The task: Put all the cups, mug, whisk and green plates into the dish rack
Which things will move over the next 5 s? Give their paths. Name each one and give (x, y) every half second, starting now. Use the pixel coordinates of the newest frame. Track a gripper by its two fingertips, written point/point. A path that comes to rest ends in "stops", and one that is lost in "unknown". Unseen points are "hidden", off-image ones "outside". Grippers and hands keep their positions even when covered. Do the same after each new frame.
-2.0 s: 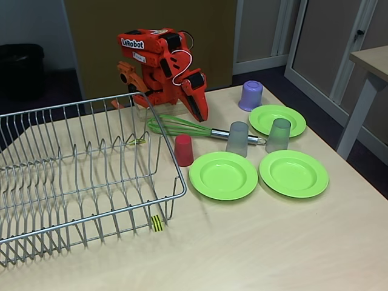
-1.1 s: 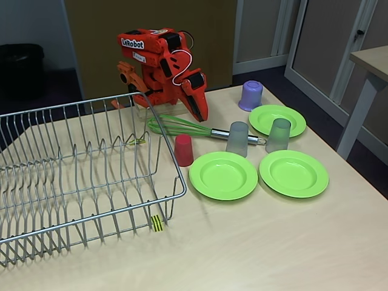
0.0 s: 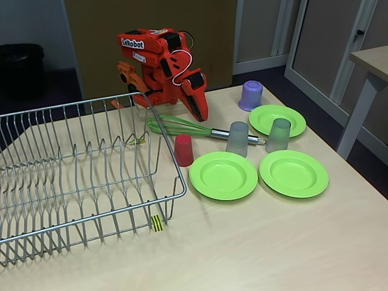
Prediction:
gripper: (199, 123)/(199, 123) (199, 123)/(199, 123) (205, 123)/(205, 123) (211, 111)/(211, 111) (213, 96)/(213, 96) (263, 92)/(263, 92) (277, 106)/(284, 117) (283, 116)/(291, 129) (284, 122)/(290, 132) (283, 125)/(290, 136) (282, 125)/(287, 138)

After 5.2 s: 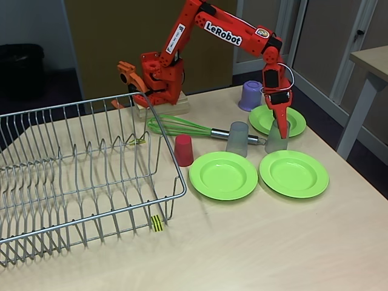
translucent grey cup: (278, 136) (278, 136) (281, 127) (287, 113) (227, 113) (147, 150) (67, 196) (59, 204) (63, 206) stops
gripper: (281, 125)/(284, 138) (277, 128)/(278, 136) (281, 120)/(283, 127) (287, 103)/(290, 108) (225, 106)/(230, 108) (117, 134)/(115, 139) (69, 186)/(63, 194) (61, 192)/(52, 206) (58, 191)/(47, 209) (57, 189)/(46, 206) (44, 162)/(33, 173)

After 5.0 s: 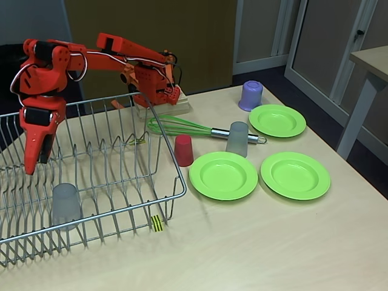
gripper: (44, 162)/(33, 173) (140, 143)/(143, 152) (208, 124)/(210, 128) (249, 108)/(249, 119) (252, 116)/(247, 130) (247, 126)/(242, 139) (247, 132)/(245, 140) (246, 130)/(244, 137) (247, 129)/(244, 141) (245, 131)/(242, 138) (249, 124)/(248, 130)

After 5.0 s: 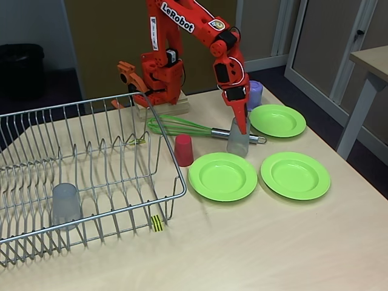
translucent grey cup: (239, 137) (243, 114) (163, 96) (114, 167) (98, 196) (95, 197) (95, 199) stops
gripper: (248, 125)/(247, 131) (251, 101)/(253, 104) (164, 89)/(164, 88) (120, 160)/(117, 169) (106, 183)/(103, 193) (102, 180)/(96, 200) (100, 175)/(93, 197) (103, 168)/(98, 188) (156, 131)/(160, 142) (178, 124)/(184, 139) (188, 126)/(192, 141)

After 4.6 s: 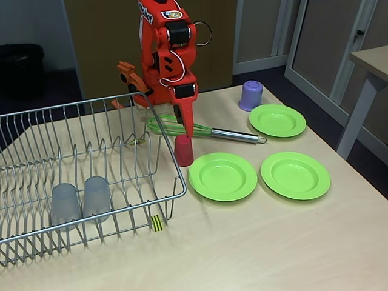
small red cup: (184, 150) (184, 150) (184, 150) (184, 150) (184, 150) (188, 146) (206, 129) (167, 137) (136, 163) (131, 194) (129, 209)
gripper: (178, 124)/(185, 138) (189, 127)/(189, 142) (188, 130)/(182, 145) (189, 136)/(182, 150) (190, 143)/(186, 150) (192, 140)/(190, 145) (215, 119)/(215, 123) (180, 122)/(183, 125) (136, 161)/(136, 168) (134, 188)/(134, 197) (130, 196)/(131, 212)

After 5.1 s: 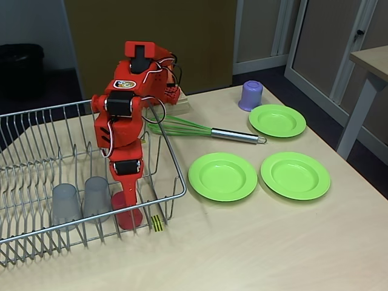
gripper: (130, 196)/(130, 215) (131, 192)/(132, 215) (143, 181)/(147, 201) (174, 137)/(179, 149) (245, 119)/(253, 130) (269, 83)/(257, 99) (280, 70)/(255, 84) (275, 76)/(249, 88) (266, 84)/(241, 95) (263, 89)/(244, 99) (265, 84)/(249, 91)

